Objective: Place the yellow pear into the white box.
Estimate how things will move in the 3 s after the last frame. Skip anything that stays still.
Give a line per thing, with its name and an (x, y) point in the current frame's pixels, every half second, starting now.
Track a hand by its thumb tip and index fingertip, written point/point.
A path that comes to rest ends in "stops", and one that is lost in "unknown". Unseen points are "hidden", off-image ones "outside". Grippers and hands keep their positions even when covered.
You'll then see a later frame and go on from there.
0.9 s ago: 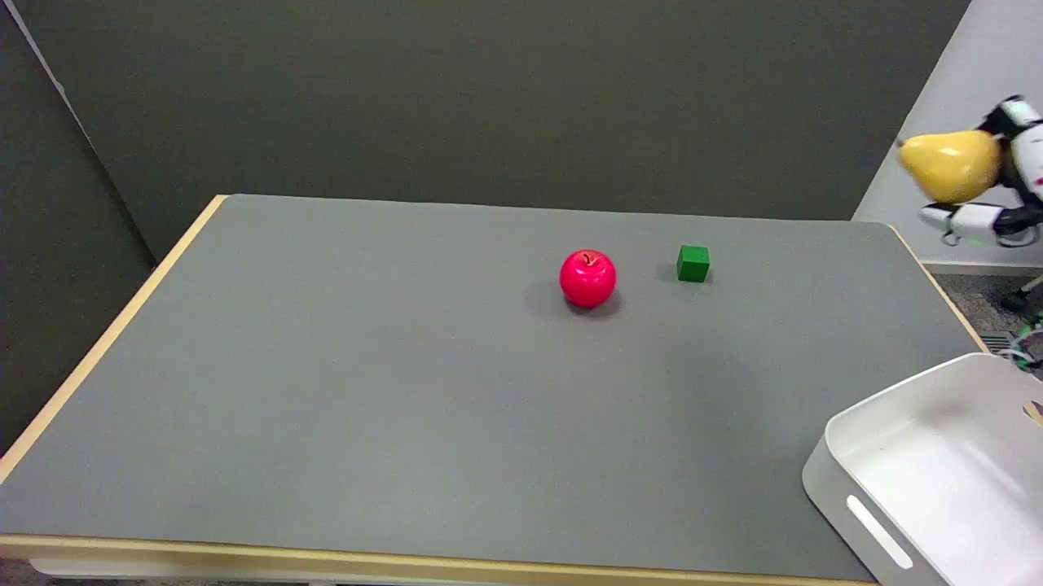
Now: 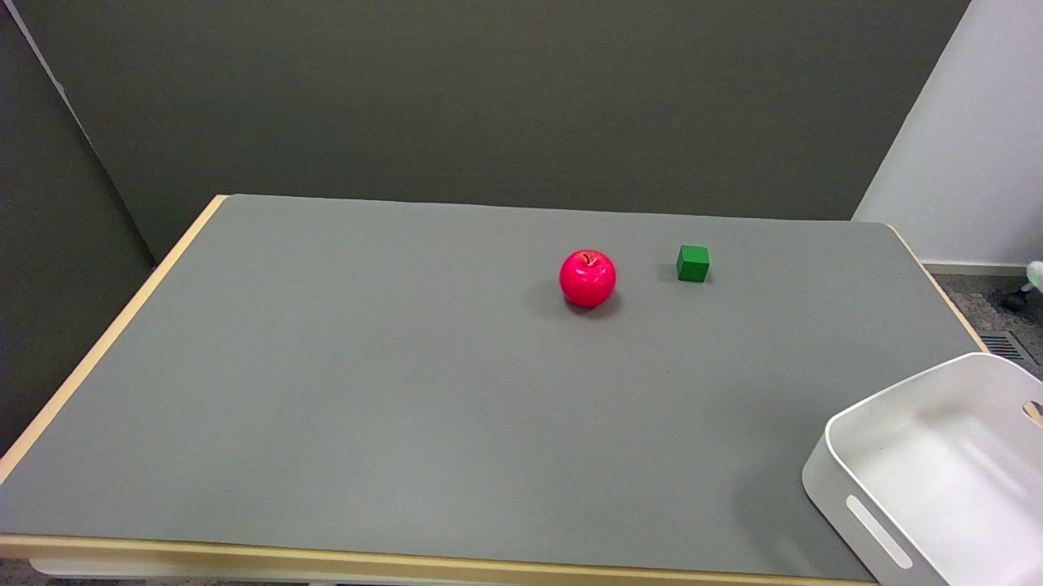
yellow pear: hidden (1041, 290) hidden (1040, 385) (1036, 422) (1017, 476) (1017, 503)
robot hand: outside outside outside (1001, 409)/(1041, 377) (1009, 431)/(1041, 402) outside outside

